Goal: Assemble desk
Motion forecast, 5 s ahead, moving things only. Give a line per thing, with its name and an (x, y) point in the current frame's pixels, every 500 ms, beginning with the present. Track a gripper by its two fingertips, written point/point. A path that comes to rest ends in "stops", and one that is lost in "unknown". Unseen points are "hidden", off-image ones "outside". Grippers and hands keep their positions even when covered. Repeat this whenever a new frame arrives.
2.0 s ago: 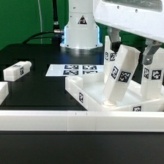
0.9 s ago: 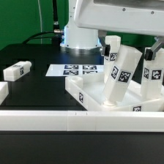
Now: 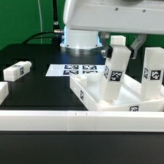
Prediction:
white desk leg: (115, 74) (108, 74) (102, 73) (102, 73) (105, 74) (106, 74) (106, 74) (106, 74) (106, 74) (105, 74) (103, 74)
white square desk top: (116, 94) (121, 95) (126, 96) (126, 96) (120, 95) (120, 95) (120, 95) (120, 95) (120, 95) (120, 95) (119, 96)
white desk leg: (117, 58) (129, 60) (140, 61) (141, 61) (128, 60) (128, 60) (128, 60) (128, 60) (128, 60) (129, 60) (130, 60)
white desk leg: (153, 75) (153, 77) (153, 80) (157, 80) (158, 78) (158, 78) (158, 78) (158, 78) (158, 78) (157, 78) (153, 79)
gripper: (109, 56)/(125, 57) (101, 57)/(118, 58) (95, 55)/(111, 58) (96, 54)/(108, 57) (100, 55)/(107, 58) (102, 55)/(110, 59) (94, 56)/(119, 60) (92, 56)/(125, 59) (89, 57)/(126, 58) (95, 57)/(116, 57) (97, 58)/(112, 58)

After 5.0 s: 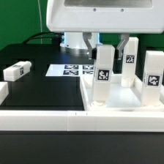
white desk leg: (103, 74) (100, 74) (103, 74) (107, 75) (107, 75) (107, 75) (107, 75) (107, 75) (106, 75) (104, 76) (102, 76)
white square desk top: (119, 96) (118, 96) (117, 95) (122, 96) (123, 96) (123, 96) (123, 96) (123, 96) (123, 96) (124, 96) (125, 97)
white desk leg: (130, 60) (129, 60) (125, 59) (132, 60) (134, 60) (134, 60) (134, 60) (134, 60) (134, 61) (136, 61) (138, 61)
white desk leg: (153, 79) (152, 79) (154, 78) (159, 79) (159, 79) (159, 79) (159, 79) (159, 79) (159, 79) (158, 80) (157, 81)
gripper: (97, 58)/(112, 58) (93, 58)/(108, 59) (96, 58)/(108, 60) (103, 58)/(108, 60) (103, 57)/(109, 62) (93, 57)/(117, 62) (90, 58)/(123, 61) (91, 59)/(128, 60) (97, 59)/(118, 59) (98, 59)/(114, 60) (94, 60)/(108, 61)

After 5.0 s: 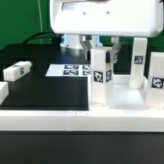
white desk leg: (102, 76) (107, 76) (108, 77) (108, 77) (108, 77) (108, 77) (108, 77) (108, 77) (108, 77) stops
white desk leg: (157, 81) (161, 80) (162, 81) (162, 81) (162, 81) (162, 81) (162, 81) (161, 81) (161, 81) (162, 81) (162, 81)
gripper: (94, 60)/(108, 61) (102, 60)/(109, 63) (104, 60)/(107, 63) (98, 59)/(117, 65) (93, 60)/(124, 64) (90, 62)/(126, 64) (98, 61)/(124, 61) (103, 62)/(118, 62) (101, 62)/(116, 63) (103, 62)/(113, 65) (105, 62)/(111, 65)

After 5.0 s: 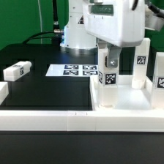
white desk leg: (108, 78) (109, 78) (109, 78) (109, 78) (109, 78) (106, 77) (104, 77) (103, 77) (103, 78) (106, 78) (109, 78)
white desk leg: (162, 81) (162, 81) (162, 81) (162, 81) (162, 81) (160, 81) (158, 80) (158, 80) (160, 81) stops
gripper: (105, 62)/(111, 65) (100, 61)/(118, 67) (94, 62)/(125, 66) (91, 63)/(127, 65) (89, 64)/(124, 64) (98, 64)/(114, 64) (96, 64)/(112, 65) (96, 64)/(108, 66) (97, 64)/(104, 67) (99, 64)/(103, 68) (94, 62)/(115, 69)

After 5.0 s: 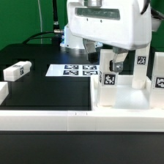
white desk leg: (109, 78) (109, 78) (109, 78) (106, 78) (104, 78) (105, 78) (107, 79) (109, 79) stops
white square desk top: (127, 97) (127, 97) (127, 97) (126, 96) (126, 96) (124, 96) (126, 96) (127, 97) stops
white desk leg: (141, 61) (141, 61) (141, 61) (140, 61) (140, 61) (137, 61) (138, 61) (141, 61) stops
white desk leg: (161, 81) (161, 81) (161, 81) (157, 80) (157, 80) (158, 80) (160, 80) (162, 81) stops
gripper: (94, 62)/(115, 69) (90, 64)/(124, 67) (90, 64)/(125, 66) (97, 65)/(116, 66) (98, 65)/(113, 66) (101, 65)/(113, 68) (106, 66)/(113, 69) (108, 66)/(112, 70) (100, 64)/(119, 72) (90, 65)/(123, 69) (90, 65)/(126, 67)

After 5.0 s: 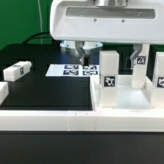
white desk leg: (109, 79) (107, 79) (104, 80) (101, 80) (104, 80) (106, 81) (107, 81) (107, 81) (107, 81) (106, 81) (105, 80)
white square desk top: (127, 97) (127, 97) (126, 97) (124, 97) (124, 97) stops
white desk leg: (141, 61) (141, 61) (140, 61) (137, 61) (137, 61) (138, 61) stops
white desk leg: (162, 81) (160, 81) (157, 81) (156, 81) (159, 80) (159, 81) (159, 81) (159, 81) (159, 81) (159, 81) (158, 81)
gripper: (90, 65)/(126, 67) (95, 66)/(119, 67) (96, 66)/(112, 67) (95, 66)/(108, 69) (100, 66)/(106, 69) (102, 65)/(106, 71) (95, 64)/(116, 72) (93, 66)/(125, 71) (90, 67)/(125, 69) (91, 68)/(118, 68) (97, 68)/(112, 68)

